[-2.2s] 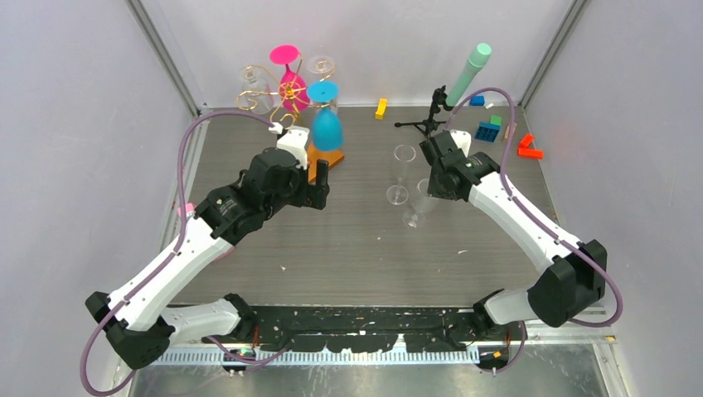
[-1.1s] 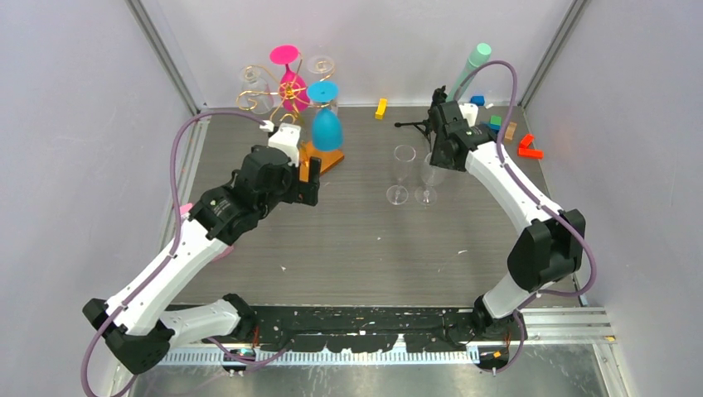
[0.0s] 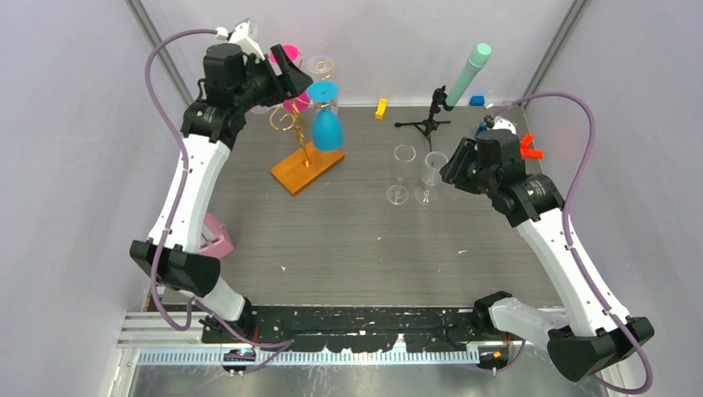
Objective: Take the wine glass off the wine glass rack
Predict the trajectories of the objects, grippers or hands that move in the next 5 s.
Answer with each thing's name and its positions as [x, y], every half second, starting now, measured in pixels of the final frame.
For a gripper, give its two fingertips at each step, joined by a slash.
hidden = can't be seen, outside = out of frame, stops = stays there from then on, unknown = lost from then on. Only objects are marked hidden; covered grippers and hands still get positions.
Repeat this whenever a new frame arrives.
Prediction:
blue wine glass: [325, 118] [325, 118] [325, 118] [327, 116] [328, 111] [327, 114] [324, 111] [319, 108] [320, 103] [340, 105] [362, 112]
robot's left gripper: [288, 87]/[310, 79] [301, 90]/[315, 81] [303, 93]/[314, 84] [316, 89]/[317, 87] [317, 83]/[317, 82] [315, 86]/[315, 86] [304, 85]/[305, 85] [301, 78]/[301, 77] [305, 75]/[305, 74] [329, 75]/[329, 74] [349, 80]/[349, 80]
robot's right gripper: [443, 171]/[456, 176] [443, 177]/[456, 182] [443, 182]/[456, 187] [444, 183]/[456, 187] [444, 182]/[457, 187] [444, 183]/[459, 189] [443, 183]/[458, 189] [443, 183]/[458, 189] [443, 182]/[459, 189] [441, 179]/[464, 189] [434, 179]/[456, 188]

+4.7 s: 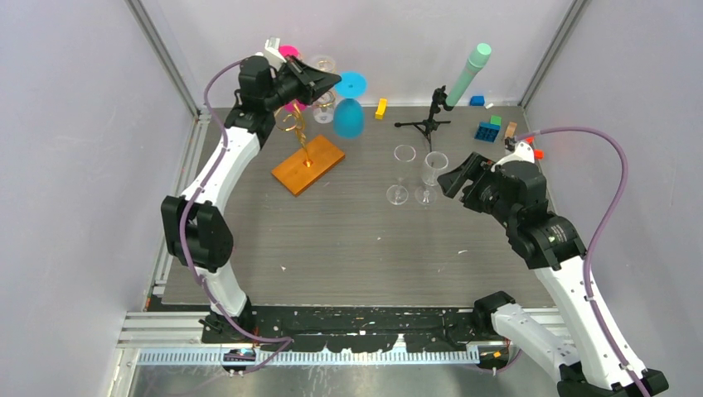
blue wine glass: [349, 107] [369, 115] [384, 123] [392, 131] [400, 134] [429, 129] [466, 140] [481, 165] [473, 177] [468, 183] [464, 188]
robot's left gripper: [339, 78]/[339, 78] [348, 81]/[348, 80] [355, 90]/[355, 90] [358, 99]/[357, 99] [354, 96]/[352, 94] [337, 123]/[331, 102] [270, 116]/[302, 116] [251, 143]/[290, 145] [249, 150]/[288, 152] [250, 152]/[288, 153] [243, 149]/[280, 145]
robot's right gripper: [441, 178]/[464, 188] [426, 174]/[445, 183] [423, 152]/[428, 165] [420, 137]/[416, 148] [421, 138]/[419, 138] [425, 139]/[425, 139] [468, 136]/[468, 136] [484, 166]/[484, 166] [462, 176]/[462, 176] [457, 180]/[459, 180] [454, 169]/[462, 171]

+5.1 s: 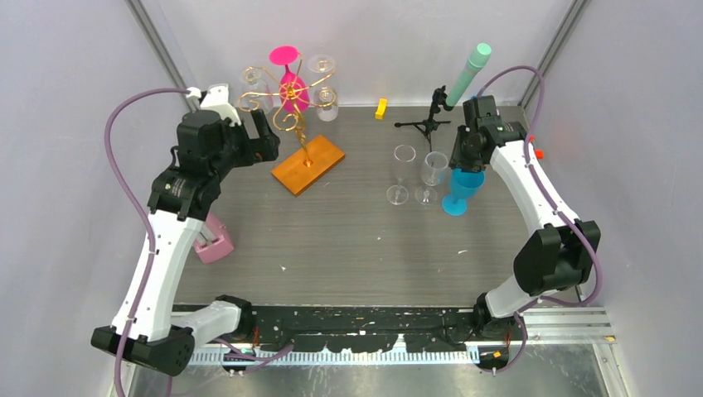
robot's left gripper: [240, 143]/[277, 138] [205, 119]/[231, 98] [222, 89]/[229, 71] [236, 79]/[238, 66] [243, 74]/[242, 69] [243, 73]/[243, 69] [246, 74]/[246, 72] [244, 71]/[244, 70] [243, 63]/[243, 62] [258, 64]/[258, 64] [252, 67]/[252, 67]
robot's right gripper: [455, 167]/[463, 169] [465, 154]/[473, 157] [454, 167]/[461, 169] [452, 172]/[459, 175] [453, 173]/[460, 176] [453, 174]/[460, 176] stops

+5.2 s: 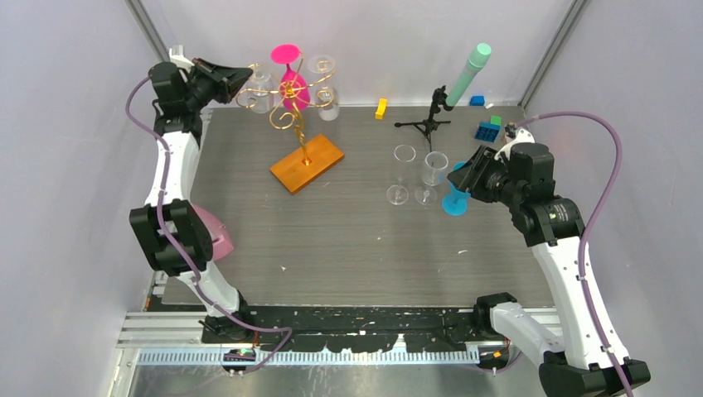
clear short-stemmed wine glass: [260, 90] [233, 91] [238, 85] [285, 78] [355, 115] [403, 129] [409, 126] [420, 125] [420, 127] [432, 131] [499, 141]
robot's left gripper: [249, 71]/[249, 70] [223, 74]/[223, 73] [209, 64]/[209, 63] [265, 59]/[265, 59] [336, 96]/[336, 95] [385, 106]/[384, 105] [387, 104]/[387, 103] [387, 100]/[386, 99] [389, 104]/[382, 92] [333, 116]/[333, 101] [291, 136]/[320, 138]
robot's right gripper: [451, 176]/[464, 181] [445, 176]/[465, 184] [442, 174]/[462, 182] [429, 166]/[443, 175] [429, 142]/[429, 152] [423, 137]/[415, 143] [428, 140]/[418, 142] [439, 136]/[439, 136] [440, 135]/[439, 135] [441, 134]/[441, 134] [493, 141]/[494, 141]

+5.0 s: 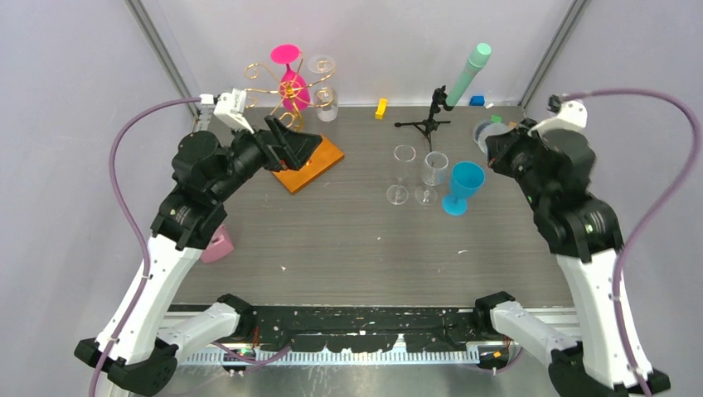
clear short-stemmed wine glass: [497, 138] [526, 178] [498, 194] stops
robot's left gripper: [292, 134]/[320, 136] [293, 148]/[322, 154] [296, 154]/[325, 160] [298, 153]/[327, 157] [298, 107]/[330, 108] [298, 81]/[324, 71] [300, 77]/[317, 64] [308, 77]/[320, 63] [317, 69]/[320, 65] [320, 68]/[321, 66] [314, 68]/[317, 63]
robot's right gripper: [490, 139]/[491, 139] [517, 169]/[518, 170] [490, 188]/[490, 188] [488, 186]/[491, 188] [489, 172]/[500, 179] [496, 155]/[506, 162] [480, 163]/[489, 171] [476, 168]/[484, 175] [474, 171]/[482, 178] stops

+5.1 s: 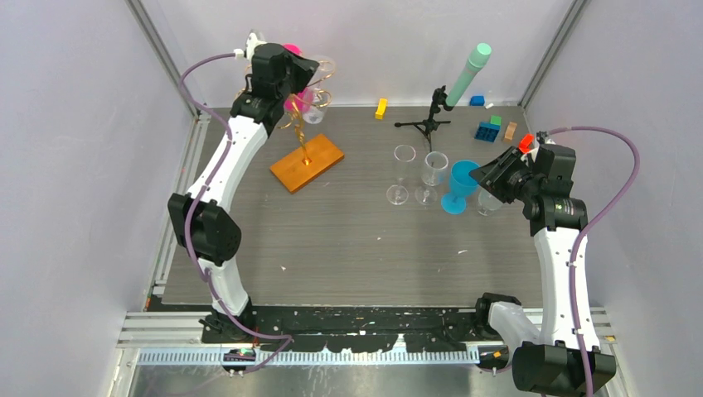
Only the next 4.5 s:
clear long-stemmed wine glass: [316, 92] [315, 85] [325, 77] [318, 69] [314, 65] [322, 58] [347, 55] [365, 70] [369, 112] [368, 143]
robot's left gripper: [313, 67]/[316, 63] [317, 63]/[318, 63] [326, 61]/[326, 61] [311, 53]/[312, 52] [309, 51]/[309, 50] [318, 41]/[318, 40] [336, 35]/[336, 35] [355, 53]/[355, 52] [351, 94]/[351, 93] [347, 125]/[347, 124]
robot's right gripper: [472, 173]/[480, 180] [472, 173]/[479, 180] [472, 173]/[479, 180] [472, 173]/[479, 180] [472, 173]/[479, 180] [471, 173]/[479, 181] [461, 167]/[474, 179] [443, 151]/[452, 159] [394, 145]/[404, 139] [363, 156]/[372, 139]

